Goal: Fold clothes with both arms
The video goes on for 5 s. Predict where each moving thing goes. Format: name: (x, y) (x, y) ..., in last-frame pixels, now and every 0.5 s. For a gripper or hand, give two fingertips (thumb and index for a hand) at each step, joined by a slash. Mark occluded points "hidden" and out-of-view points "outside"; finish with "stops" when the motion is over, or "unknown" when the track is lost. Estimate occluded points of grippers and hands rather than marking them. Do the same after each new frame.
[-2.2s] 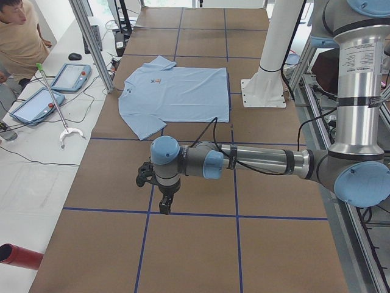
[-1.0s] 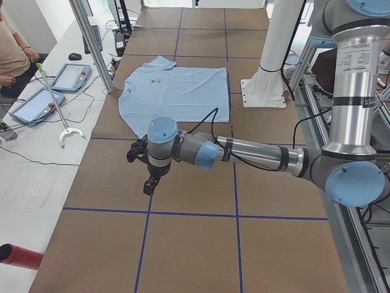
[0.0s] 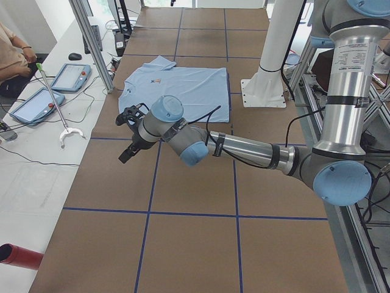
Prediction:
hand on the left: (29, 70)/(30, 74) (33, 65)/(36, 68) (38, 59)/(41, 62) (33, 52)/(36, 54) (20, 44)/(20, 43) (7, 31)/(5, 29) (36, 23)/(36, 24) (61, 39)/(64, 42) (64, 39)/(67, 42) (67, 39)/(70, 42) (72, 41)/(76, 44)
hand on the right: (29, 57)/(32, 62) (34, 52)/(37, 57) (40, 47)/(42, 52) (39, 38)/(40, 43) (32, 27)/(30, 30) (23, 14)/(20, 17) (47, 16)/(47, 19) (72, 25)/(76, 28) (72, 33)/(75, 37) (71, 41)/(74, 46) (72, 42)/(75, 46)
robot's right gripper: (170, 9)/(167, 3) (157, 29)/(157, 24) (156, 48)/(157, 44) (157, 55)/(158, 52) (158, 58)/(159, 54) (159, 58)/(160, 55) (159, 59)/(160, 55) (159, 58)/(159, 57) (157, 58)/(157, 58) (154, 65)/(155, 65) (155, 73)/(155, 73)

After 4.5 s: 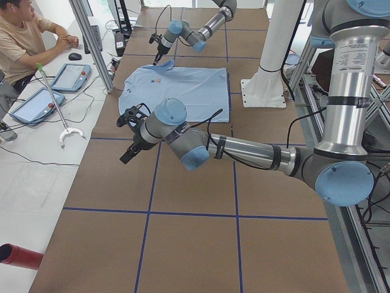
hand on the left: (67, 39)/(71, 42) (73, 41)/(76, 44) (74, 42)/(77, 44) stops
robot's left gripper: (124, 160)/(139, 145) (124, 160)/(139, 145) (124, 160)/(139, 145) (124, 153)/(140, 140) (122, 140)/(135, 128) (128, 135)/(135, 123) (134, 137)/(136, 130) (135, 139)/(137, 132) (138, 139)/(140, 132) (139, 140)/(141, 134) (141, 141)/(142, 134)
robot's right gripper: (154, 66)/(154, 66) (155, 73)/(155, 73) (155, 75)/(156, 74) (147, 67)/(149, 60) (143, 41)/(144, 35) (148, 30)/(148, 24) stops

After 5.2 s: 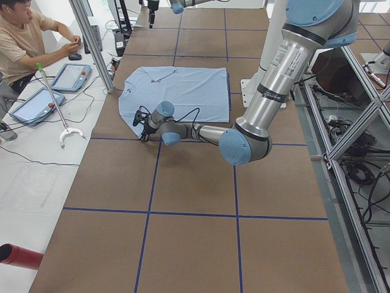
robot's left gripper: (141, 140)/(143, 135) (142, 136)/(142, 136) (141, 123)/(141, 123) (148, 109)/(148, 109) (151, 104)/(151, 104) (152, 103)/(152, 103) (153, 102)/(154, 97) (161, 100)/(165, 89) (180, 101)/(183, 88) (208, 110)/(208, 97) (226, 120)/(224, 111)
robot's right gripper: (151, 30)/(150, 24) (151, 30)/(150, 24) (151, 30)/(150, 24) (151, 30)/(150, 24) (151, 30)/(150, 24) (151, 30)/(151, 25) (153, 33)/(153, 28) (166, 41)/(168, 37) (191, 55)/(195, 52) (215, 62)/(218, 59) (218, 61)/(222, 59)

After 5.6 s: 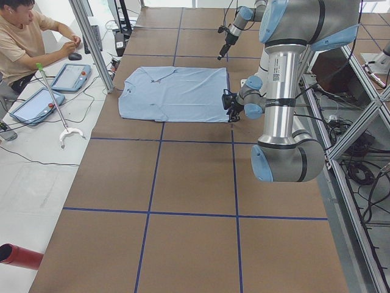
robot's left gripper: (229, 122)/(227, 115) (229, 122)/(228, 115) (228, 119)/(228, 118) (226, 114)/(226, 114) (226, 107)/(226, 107) stops
robot's right gripper: (218, 61)/(221, 58) (218, 61)/(221, 58) (218, 61)/(221, 58) (219, 62)/(222, 60) (221, 66)/(224, 64) (223, 69)/(226, 66) (223, 70)/(226, 67) stops

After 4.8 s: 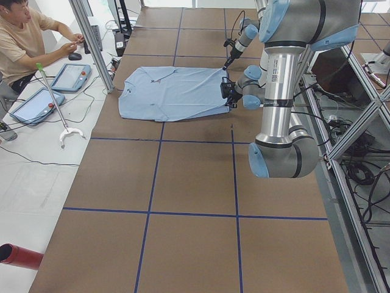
light blue t-shirt: (174, 94) (177, 91) (181, 87) (180, 88) (179, 89) (177, 90) (175, 91) stops
robot's left gripper: (226, 105)/(226, 105) (226, 103)/(226, 103) (233, 86)/(233, 86) (236, 74)/(236, 74) (213, 77)/(213, 77) (187, 82)/(187, 82) (167, 93)/(167, 93) (156, 105)/(156, 105) (154, 112)/(154, 112) (154, 112)/(154, 110) (165, 103)/(169, 92)
robot's right gripper: (223, 71)/(225, 69) (222, 68)/(222, 68) (228, 54)/(228, 54) (231, 40)/(231, 40) (214, 38)/(214, 38) (191, 38)/(191, 37) (174, 46)/(174, 46) (166, 57)/(166, 57) (165, 61)/(165, 61) (164, 63)/(166, 61) (162, 64)/(166, 57)

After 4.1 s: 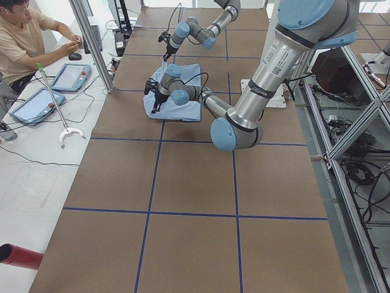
robot's left gripper: (154, 112)/(154, 112) (155, 110)/(156, 106) (170, 100)/(173, 88) (177, 102)/(179, 90) (184, 119)/(186, 107) (190, 120)/(191, 111) (193, 120)/(193, 114) (195, 122)/(196, 117) (197, 122)/(197, 117) stops
robot's right gripper: (165, 62)/(165, 61) (163, 63)/(166, 60) (162, 63)/(166, 56) stops

